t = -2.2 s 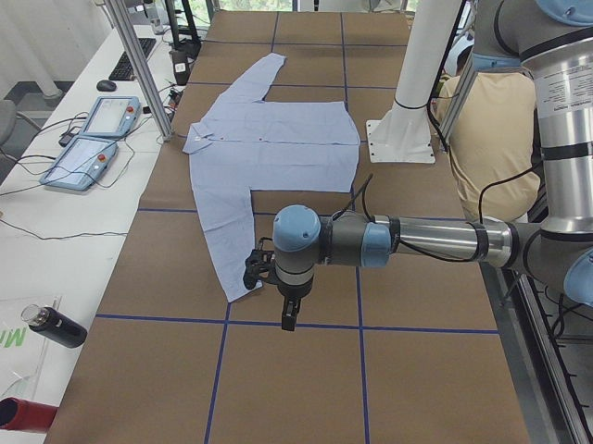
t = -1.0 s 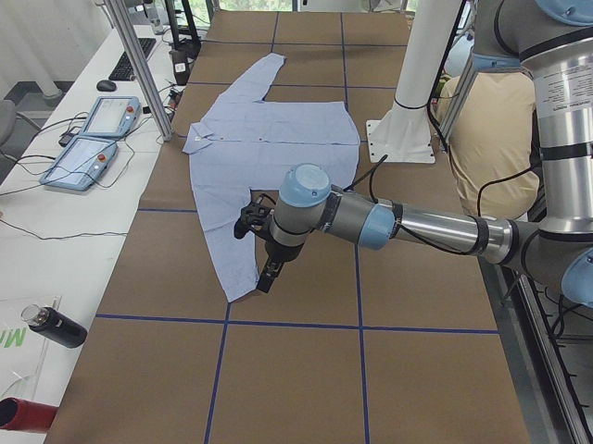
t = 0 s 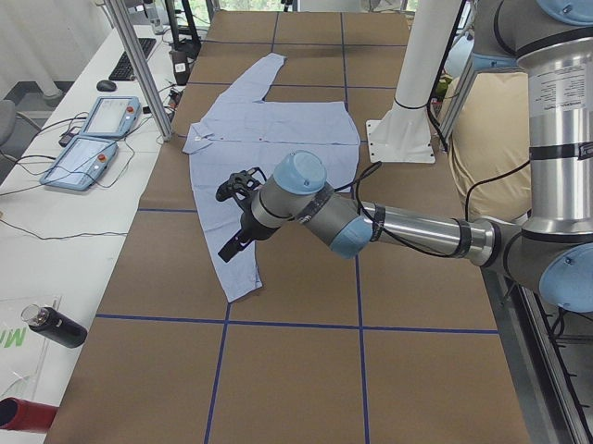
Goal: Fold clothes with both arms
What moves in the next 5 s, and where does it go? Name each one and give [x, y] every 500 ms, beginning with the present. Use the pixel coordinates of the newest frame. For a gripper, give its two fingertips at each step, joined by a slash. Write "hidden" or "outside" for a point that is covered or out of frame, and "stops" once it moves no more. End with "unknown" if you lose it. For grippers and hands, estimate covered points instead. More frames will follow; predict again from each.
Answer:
robot's right gripper: [285, 13]/[282, 6] [274, 38]/[273, 31] [271, 48]/[271, 42] [272, 52]/[271, 47] [271, 55]/[271, 50] [271, 57]/[271, 52] [272, 58]/[271, 54] [272, 58]/[271, 54] [270, 57]/[270, 56] [257, 57]/[257, 57] [244, 83]/[244, 82]

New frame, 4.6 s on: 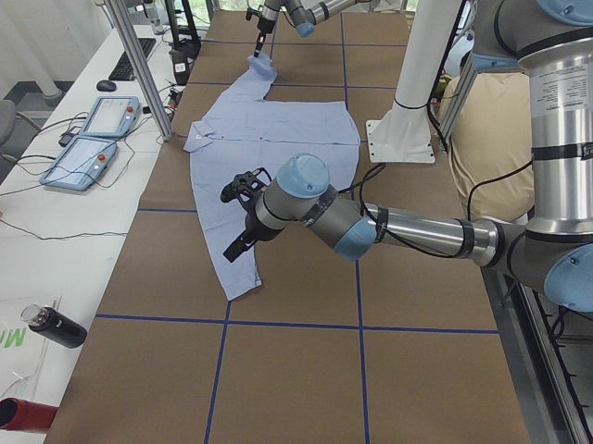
robot's left gripper: [230, 257]/[255, 236] [231, 258]/[255, 237] [231, 258]/[255, 237] [231, 258]/[255, 237] [231, 259]/[255, 238] [225, 269]/[250, 247] [230, 280]/[251, 256] [239, 279]/[253, 254] [246, 281]/[253, 255] [249, 282]/[252, 261] [250, 288]/[254, 268]
robot's right gripper: [255, 59]/[255, 58] [243, 85]/[243, 85] [231, 106]/[232, 106] [234, 128]/[235, 127] [227, 138]/[236, 131] [229, 122]/[241, 110] [243, 77]/[249, 66] [267, 33]/[266, 24] [279, 14]/[277, 7] stops

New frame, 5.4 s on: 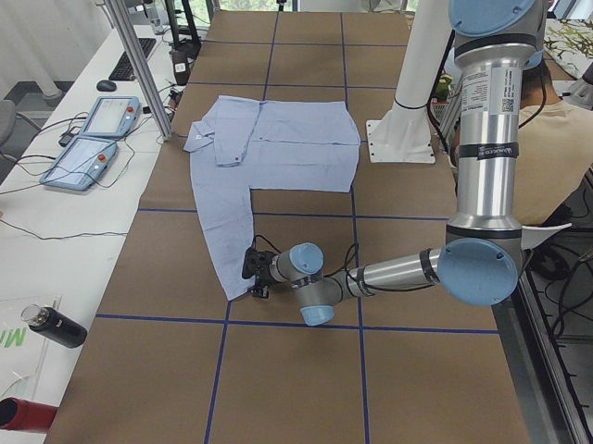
light blue shirt: [258, 163] [259, 162] [259, 161] [260, 159] [264, 155] [267, 150] [270, 147] stops
robot's left gripper: [251, 290]/[254, 270] [250, 288]/[253, 273] [251, 277]/[251, 277] [249, 249]/[249, 249] [232, 182]/[232, 182] [241, 124]/[241, 123] [236, 103]/[236, 103] [246, 100]/[246, 100] [259, 102]/[259, 95] [264, 99]/[265, 83] [277, 120]/[283, 103]
robot's right gripper: [280, 13]/[278, 5] [280, 12]/[278, 5] [280, 12]/[278, 5] [280, 12]/[278, 5] [280, 12]/[278, 5] [280, 12]/[278, 5] [280, 12]/[278, 5] [280, 13]/[278, 5] [280, 13]/[278, 6] [278, 13]/[278, 7] [284, 35]/[287, 29]

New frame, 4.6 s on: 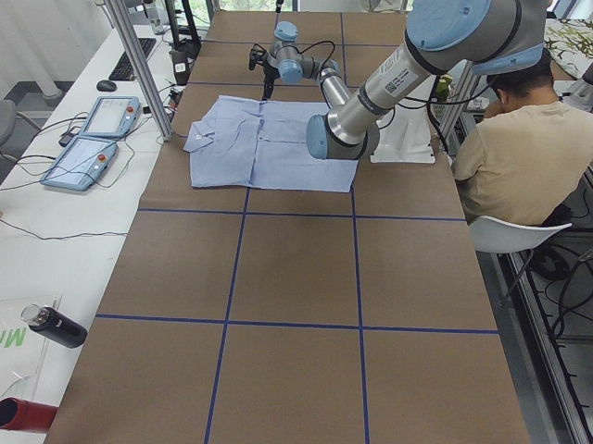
robot's left gripper: [264, 100]/[266, 84] [280, 123]/[285, 106] [294, 142]/[300, 125] [316, 174]/[319, 154] [334, 191]/[335, 172] [338, 194]/[338, 182] [341, 191]/[341, 181] [344, 192]/[344, 182] [344, 193]/[345, 184] [347, 192]/[347, 186] [348, 188]/[348, 188]
robot's right gripper: [278, 14]/[278, 8] [287, 39]/[289, 33] [316, 69]/[320, 61] [333, 81]/[336, 73] [334, 81]/[337, 74] stops

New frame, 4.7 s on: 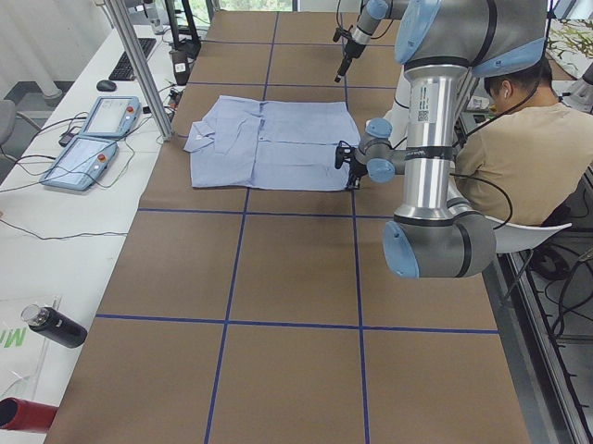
robot's left gripper: [348, 191]/[348, 187] [348, 187]/[348, 186] [349, 184]/[349, 184] [349, 183]/[349, 182] [350, 182]/[350, 182] [350, 182]/[350, 181] [350, 180]/[350, 179] stops
robot's right gripper: [336, 83]/[339, 75] [341, 85]/[343, 77] [347, 90]/[349, 83] [346, 96]/[347, 92] [345, 100]/[346, 97] stops

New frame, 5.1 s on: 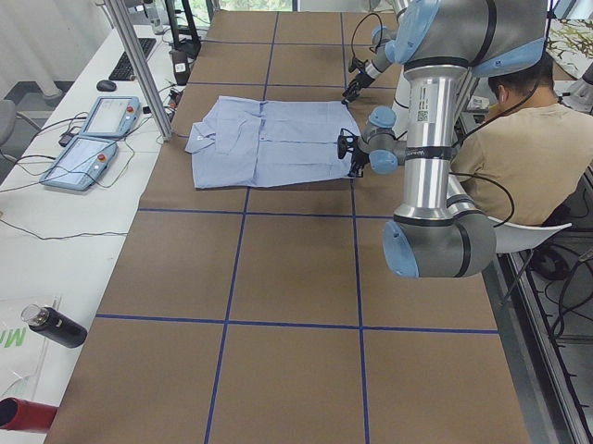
light blue shirt: [272, 143] [272, 143] [273, 143] [274, 140] [275, 138] [276, 135] [286, 137] [284, 140] [276, 145] [269, 148] [268, 149]
robot's left gripper: [350, 176]/[350, 176] [350, 175]/[350, 175] [350, 174]/[350, 174] [350, 173]/[350, 172] [350, 171]/[350, 170] [361, 143]/[361, 142] [367, 118]/[367, 118] [314, 134]/[314, 133] [270, 142]/[270, 142] [249, 155]/[249, 155] [237, 174]/[237, 174]
robot's right gripper: [342, 104]/[343, 98] [343, 105]/[344, 99] [343, 105]/[344, 100] [344, 106]/[344, 104] [342, 102]/[342, 102] [345, 77]/[345, 77] [344, 52]/[344, 51] [315, 55]/[315, 55] [281, 62]/[282, 62] [262, 75]/[262, 75] [256, 88]/[256, 88]

